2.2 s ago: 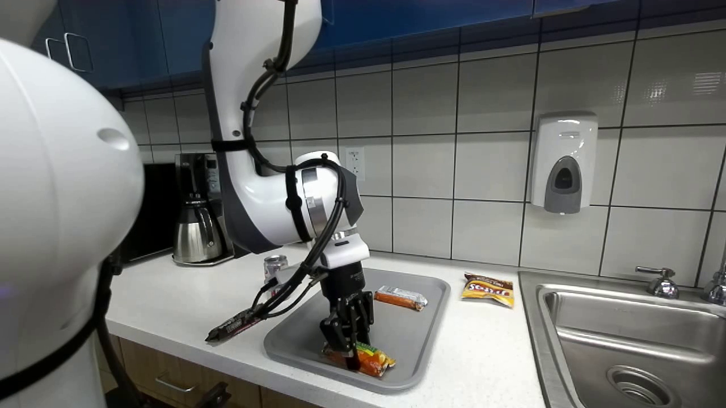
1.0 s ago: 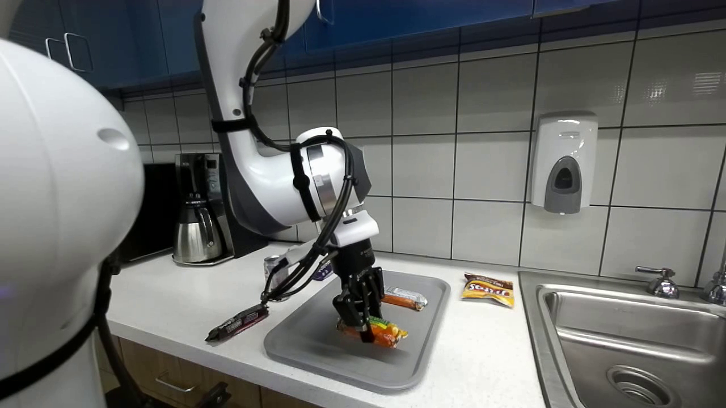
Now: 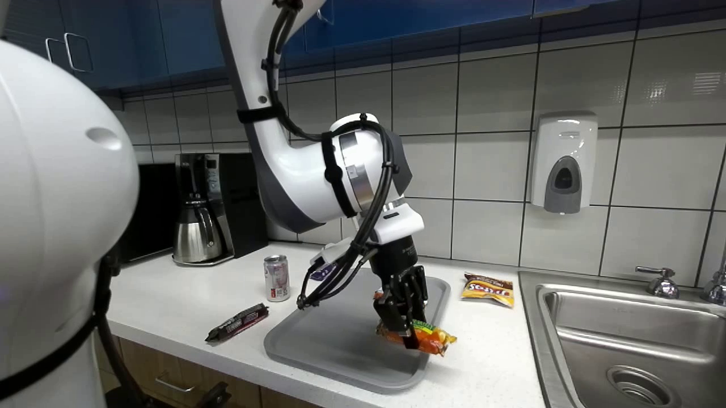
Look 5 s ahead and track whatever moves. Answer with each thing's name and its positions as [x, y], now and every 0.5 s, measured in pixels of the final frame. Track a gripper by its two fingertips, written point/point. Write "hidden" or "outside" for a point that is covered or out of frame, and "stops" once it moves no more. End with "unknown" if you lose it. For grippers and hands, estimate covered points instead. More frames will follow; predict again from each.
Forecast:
orange and green granola bar: [416, 335] [446, 345] [467, 356] [486, 366] [491, 376] [494, 386] stops
gripper: [413, 347]/[420, 332] [442, 357]/[449, 341] [474, 368]/[479, 351] [487, 379]/[490, 361] [493, 392]/[495, 374] [495, 396]/[498, 364] [492, 385]/[495, 349] [476, 361]/[478, 328] [453, 335]/[454, 307] [437, 322]/[440, 295] [423, 309]/[429, 284]

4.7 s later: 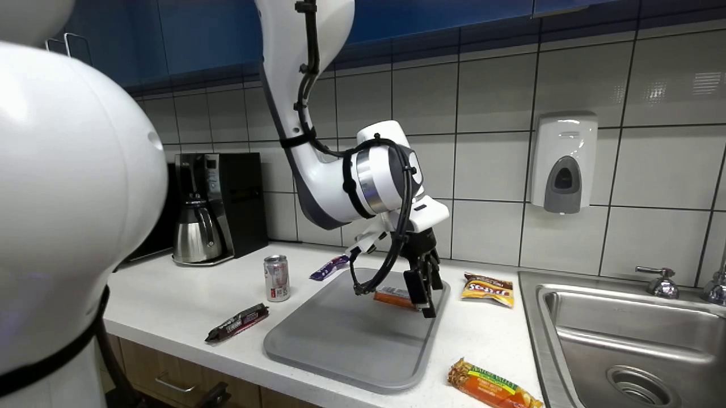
orange and white cracker pack: [400, 298] [400, 298] [400, 298] [400, 298] [400, 298] [400, 298] [400, 298] [402, 296] [404, 291] [410, 285] [422, 286]
gripper: [433, 316]/[437, 290] [419, 308]/[426, 284] [411, 307]/[419, 284] [404, 305]/[413, 283] [395, 304]/[406, 283] [390, 304]/[404, 284] [394, 306]/[405, 291] [398, 302]/[404, 294] [399, 296]/[405, 287] [405, 290]/[412, 281] [417, 293]/[424, 283]

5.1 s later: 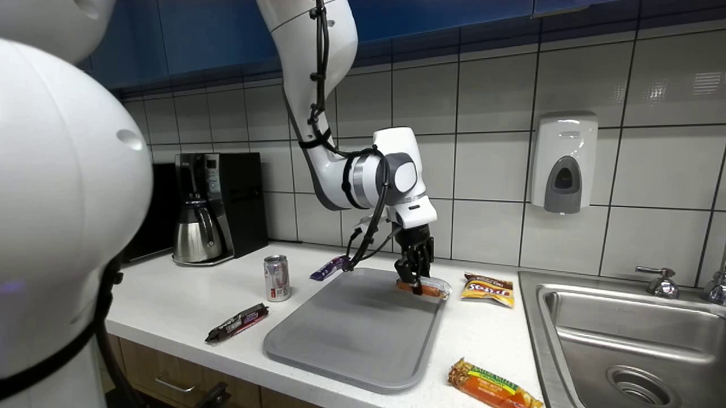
orange and white cracker pack: [423, 287] [445, 295] [466, 304] [477, 315] [488, 325] [494, 334] [496, 342] stops
gripper: [419, 294]/[426, 284] [439, 300]/[446, 290] [462, 312]/[469, 301] [481, 322]/[487, 310] [485, 333]/[492, 321] [490, 343]/[497, 331] [492, 350]/[499, 336] [488, 349]/[501, 322] [484, 339]/[494, 313] [474, 327]/[478, 301] [453, 315]/[453, 290]

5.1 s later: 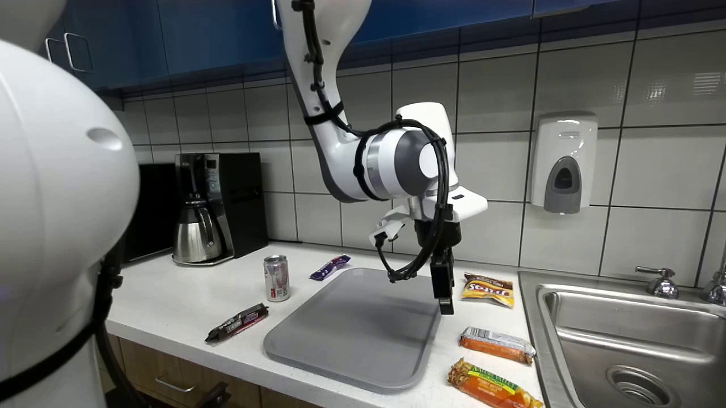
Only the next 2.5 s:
gripper: [451, 313]/[449, 288] [421, 299]/[414, 276] [397, 281]/[384, 261] [377, 267]/[359, 249] [361, 252]/[337, 235] [345, 241]/[318, 224]

